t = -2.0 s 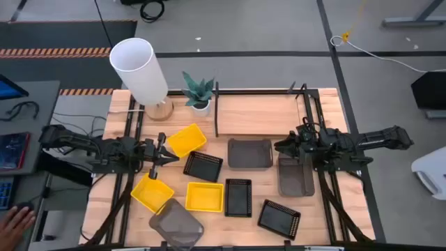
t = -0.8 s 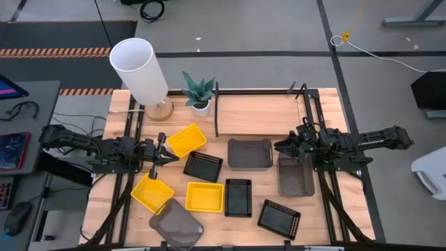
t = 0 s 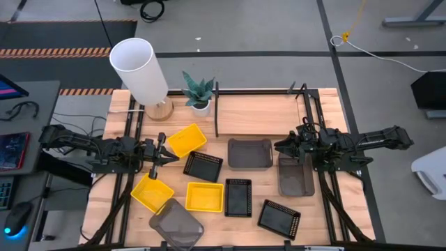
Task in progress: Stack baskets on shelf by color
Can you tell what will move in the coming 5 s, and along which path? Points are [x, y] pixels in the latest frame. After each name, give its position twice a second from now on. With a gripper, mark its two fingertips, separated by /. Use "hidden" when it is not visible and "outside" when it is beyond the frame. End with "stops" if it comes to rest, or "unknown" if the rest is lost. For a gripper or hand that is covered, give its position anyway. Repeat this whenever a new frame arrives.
robot's right gripper: [275, 147]/[274, 144] [275, 147]/[274, 144] [275, 141]/[274, 138] [290, 140]/[285, 136] [268, 157]/[267, 153] [254, 166]/[253, 161] [241, 174]/[238, 164] [233, 174]/[231, 165] [230, 172]/[230, 164] [230, 169]/[230, 168] [240, 171]/[240, 171]

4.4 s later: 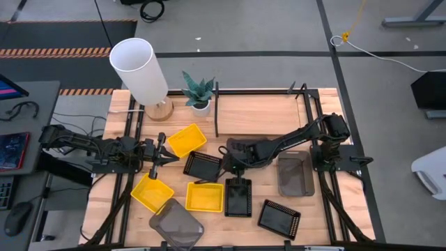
gray translucent basket: [249, 153] [253, 155] [257, 156] [268, 159] [282, 163] [297, 167] [299, 167] [297, 171] stops
robot's right gripper: [229, 169]/[230, 166] [238, 171]/[238, 171] [249, 176]/[249, 176] [284, 200]/[284, 200] [314, 203]/[314, 203] [318, 196]/[318, 195] [317, 191]/[315, 190] [317, 196]/[311, 193] [314, 199]/[306, 192] [305, 196]/[297, 185] [293, 193]/[285, 181]

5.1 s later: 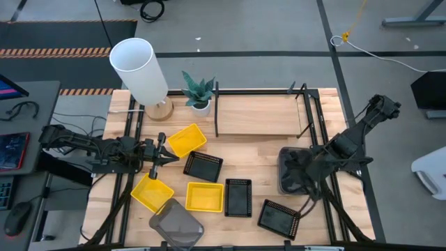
robot's left gripper: [180, 158]/[179, 160] [180, 159]/[179, 160] [180, 158]/[179, 160] [174, 146]/[174, 147] [158, 137]/[157, 138] [168, 147]/[167, 147] [177, 163]/[177, 163] [173, 174]/[175, 177] [166, 187]/[169, 190] [175, 200]/[176, 206] [180, 195]/[179, 208]
robot's right gripper: [288, 194]/[281, 181] [270, 199]/[265, 186] [256, 186]/[253, 173] [249, 179]/[247, 166] [245, 168]/[243, 156] [229, 151]/[231, 142] [227, 157]/[230, 148] [236, 161]/[237, 152] [240, 165]/[241, 154] stops

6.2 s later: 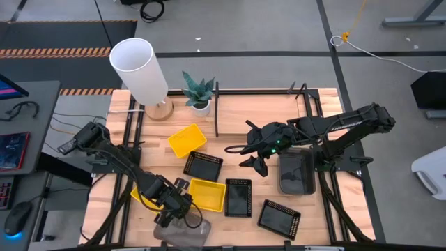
gray translucent basket: [182, 229] [194, 209] [208, 186] [209, 184] [209, 184] [212, 181] [215, 178] [217, 173] [237, 167] [260, 161] [291, 166]
robot's left gripper: [179, 208]/[179, 208] [187, 189]/[187, 189] [198, 168]/[198, 168] [198, 171]/[198, 171] [202, 170]/[202, 171] [209, 165]/[208, 169] [216, 160]/[216, 167] [217, 146]/[217, 154] [214, 133]/[215, 140] [212, 124]/[214, 129] [212, 123]/[214, 128]
robot's right gripper: [240, 165]/[240, 155] [243, 170]/[240, 158] [246, 179]/[241, 168] [244, 185]/[235, 176] [239, 191]/[233, 186] [238, 190]/[235, 189] [240, 190]/[239, 189] [243, 187]/[243, 187] [250, 189]/[250, 189] [274, 183]/[274, 183] [295, 185]/[295, 184]

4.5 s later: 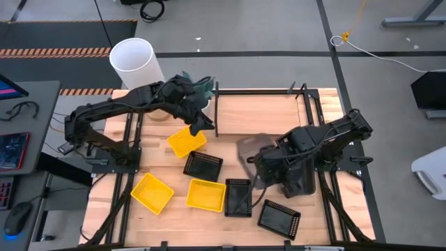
gray translucent basket: [260, 161] [291, 166] [300, 168] [299, 167] [298, 166] [297, 165] [297, 164] [298, 162] stops
robot's left gripper: [212, 124]/[214, 129] [212, 123]/[214, 128] [212, 123]/[215, 128] [212, 123]/[215, 128] [212, 123]/[215, 128] [212, 123]/[215, 128] [212, 123]/[215, 128] [212, 123]/[215, 128] [212, 123]/[215, 128] [212, 123]/[215, 128] [214, 135]/[216, 142]
robot's right gripper: [274, 183]/[274, 183] [295, 185]/[295, 184] [303, 188]/[303, 188] [300, 188]/[300, 188] [298, 188]/[298, 183] [294, 183]/[295, 180] [293, 182]/[294, 179] [295, 183]/[296, 183] [295, 183]/[295, 183] [295, 182]/[295, 182] [293, 180]/[293, 179]

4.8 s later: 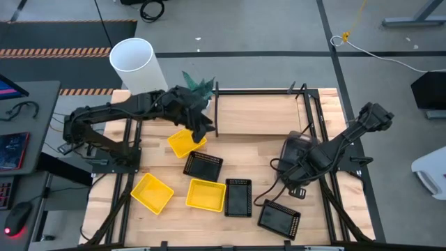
gray translucent basket: [299, 158] [293, 162] [291, 164] [291, 164] [292, 164] stops
robot's left gripper: [213, 125]/[215, 131] [215, 151]/[215, 159] [215, 119]/[217, 128] [218, 105]/[220, 112] [214, 126]/[216, 133] [214, 147]/[215, 155] [210, 154]/[211, 162] [213, 141]/[215, 149] [214, 138]/[217, 145] stops
robot's right gripper: [294, 179]/[294, 179] [286, 186]/[287, 182] [281, 186]/[284, 179] [282, 189]/[285, 181] [282, 188]/[285, 181] [283, 184]/[287, 176] [283, 186]/[287, 175] [283, 186]/[287, 174] [281, 182]/[283, 173] stops

